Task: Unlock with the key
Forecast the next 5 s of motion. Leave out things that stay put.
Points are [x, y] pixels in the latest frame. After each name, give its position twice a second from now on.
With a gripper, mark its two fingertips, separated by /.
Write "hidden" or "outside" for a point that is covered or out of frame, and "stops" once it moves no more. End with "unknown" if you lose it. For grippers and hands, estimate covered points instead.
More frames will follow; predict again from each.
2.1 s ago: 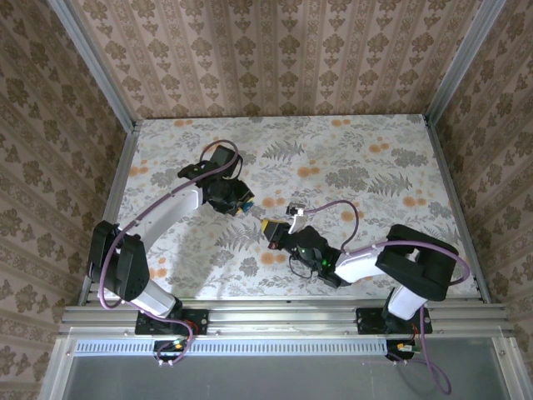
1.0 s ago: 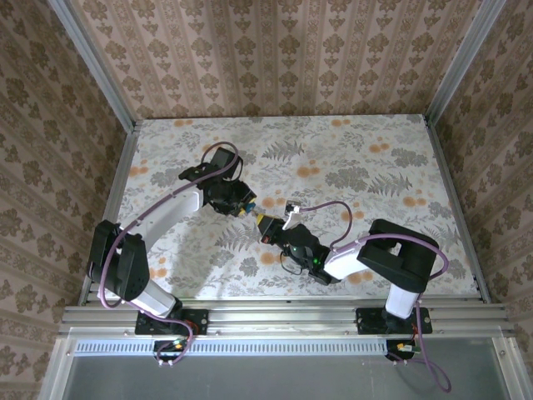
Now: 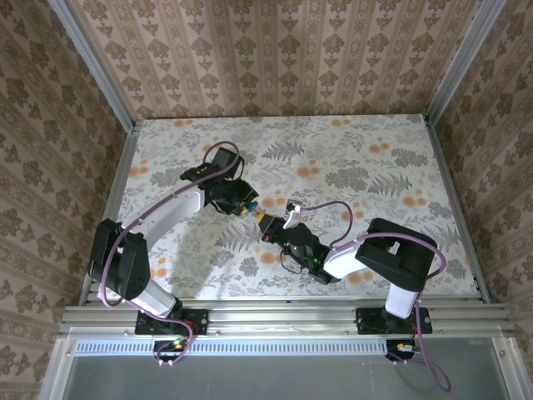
blue padlock: [250, 205] [250, 203] [251, 202] [252, 201] [255, 200] [257, 198] [259, 197] [261, 193] [262, 193] [259, 189] [258, 194]
silver keys on a ring: [259, 215] [257, 214] [257, 213] [259, 213] [261, 211] [263, 209] [264, 208] [266, 204] stops
robot's left gripper: [248, 207]/[254, 200] [248, 206]/[254, 200] [248, 204]/[254, 198] [250, 203]/[256, 197] [255, 205]/[261, 198] [257, 201]/[263, 195] [258, 199]/[264, 193] [260, 196]/[266, 190] [263, 195]/[268, 190] [260, 189]/[265, 183] [259, 192]/[263, 186]
robot's right gripper: [261, 214]/[262, 214] [261, 213]/[261, 213] [259, 212]/[259, 212] [262, 210]/[262, 210] [263, 207]/[263, 207] [263, 204]/[264, 204] [264, 202]/[265, 202] [266, 199]/[266, 199] [268, 198]/[268, 198] [265, 193]/[265, 193] [264, 195]/[264, 196]

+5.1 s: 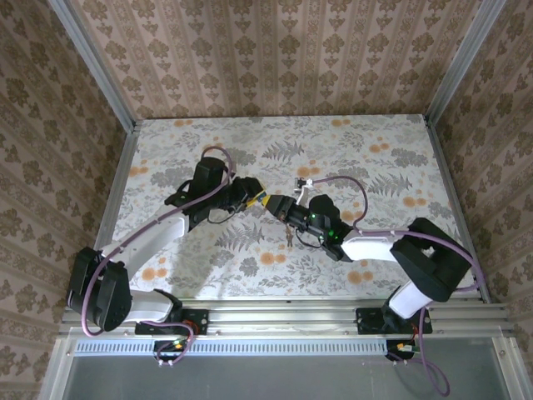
blue padlock: [258, 195] [260, 203] [263, 210] [267, 209] [270, 206] [273, 199] [269, 201] [266, 205] [269, 206] [273, 203] [271, 200]
robot's left gripper: [259, 196]/[264, 190] [260, 207]/[264, 200] [266, 212]/[270, 205] [271, 212]/[275, 205] [270, 210]/[276, 201] [252, 203]/[260, 193] [242, 201]/[253, 196] [245, 201]/[256, 198] [248, 203]/[257, 200] [245, 205]/[254, 202] [238, 202]/[249, 198]
robot's right gripper: [264, 198]/[267, 200] [275, 206]/[286, 207] [271, 211]/[284, 210] [268, 211]/[279, 210] [271, 209]/[273, 208] [275, 204]/[277, 204] [273, 208]/[275, 207] [268, 212]/[269, 210] [270, 212]/[271, 211] [273, 209]/[275, 208] [270, 206]/[272, 205]

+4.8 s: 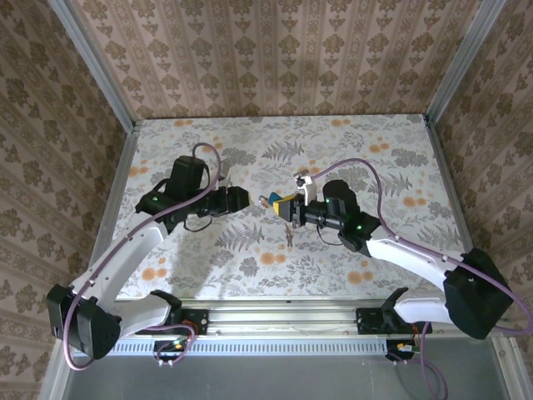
blue padlock: [276, 199] [264, 202] hidden hidden hidden hidden [243, 208] [243, 208] [243, 208] hidden hidden
silver keys on a ring: [265, 202] [256, 208] [250, 212] [246, 216] [245, 218] stops
robot's left gripper: [240, 204]/[250, 201] [239, 202]/[250, 198] [244, 201]/[255, 197] [245, 203]/[256, 198] [245, 202]/[256, 197] [237, 213]/[249, 207] [239, 229]/[253, 224] [239, 229]/[253, 224] [239, 230]/[253, 225] [238, 231]/[252, 226] [244, 213]/[255, 210]
robot's right gripper: [275, 204]/[277, 202] [260, 206]/[262, 206] [237, 198]/[239, 199] [240, 202]/[242, 204] [251, 204]/[258, 207] [280, 211]/[288, 212] [295, 226]/[303, 227] [285, 229]/[293, 228] [287, 232]/[292, 232] [290, 230]/[291, 230] [297, 206]/[298, 206]

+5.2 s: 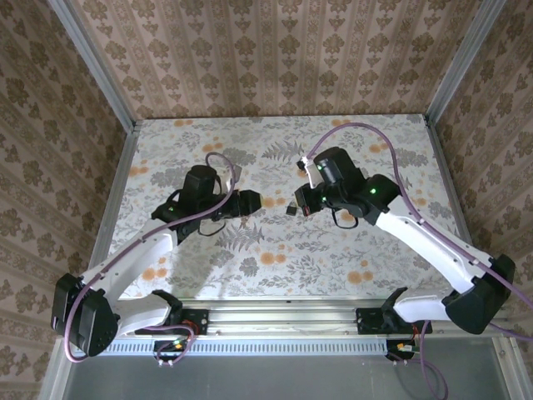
robot's left gripper: [254, 203]/[263, 201] [271, 190]/[277, 195] [288, 202]/[292, 209] [291, 205]/[293, 209] [289, 210]/[291, 212] [287, 211]/[288, 212] [286, 211]/[286, 211] [282, 206]/[282, 206] [279, 214]/[280, 214] [285, 214]/[285, 214] [288, 213]/[288, 213]
robot's right gripper: [298, 196]/[298, 196] [293, 200]/[294, 200] [290, 196]/[290, 196] [291, 194]/[291, 194] [292, 194]/[292, 194] [292, 196]/[293, 196] [293, 196]/[293, 196] [296, 200]/[301, 199] [303, 201]/[313, 199] [298, 203]/[303, 202] [293, 204]/[297, 203]

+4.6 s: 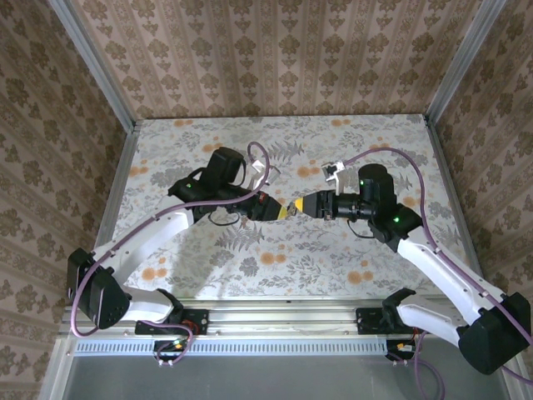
silver keys on a ring: [291, 209] [291, 209] [293, 206] [294, 203] [295, 199] [295, 194] [295, 192] [297, 194] [298, 201] [298, 207] [298, 208]
robot's left gripper: [285, 214]/[286, 214] [288, 213]/[288, 213] [288, 214]/[288, 214] [264, 194]/[270, 192] [277, 187]/[280, 184] [289, 187]/[290, 185] [292, 186]/[292, 186] [289, 186]/[289, 186] [292, 197]/[292, 197] stops
robot's right gripper: [296, 202]/[301, 201] [293, 205]/[296, 204] [295, 207]/[295, 207] [300, 198]/[300, 198] [299, 193]/[299, 193] [298, 187]/[298, 187] [299, 186]/[299, 186] [310, 189]/[315, 192] [299, 194]/[301, 195] [295, 200]/[296, 200] [295, 204]/[296, 204]

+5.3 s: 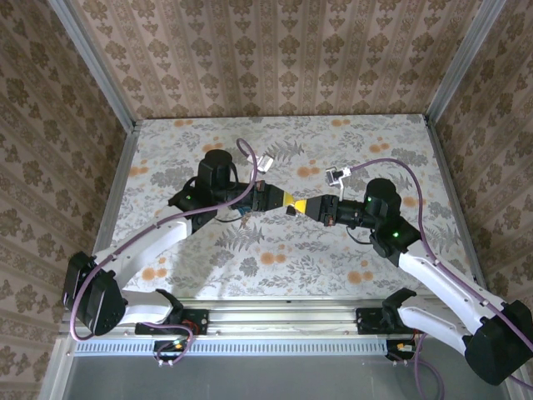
silver keys on a ring: [298, 209] [295, 208] [297, 205] [315, 210] [326, 222] [335, 232] stops
small black padlock: [291, 209] [291, 209] [291, 209] [291, 209] [291, 209] [291, 209] [290, 210] [277, 217] stops
robot's left gripper: [292, 200]/[292, 200] [288, 195]/[291, 194] [291, 194]/[294, 193] [272, 198]/[284, 196] [278, 203]/[293, 202] [283, 205]/[299, 207] [284, 208]/[297, 212] [275, 216]/[284, 219] [268, 219]/[280, 222] stops
robot's right gripper: [296, 205]/[296, 205] [297, 205]/[297, 205] [298, 201]/[298, 201] [315, 204]/[315, 204] [333, 219]/[333, 219] [337, 230]/[337, 230] stops

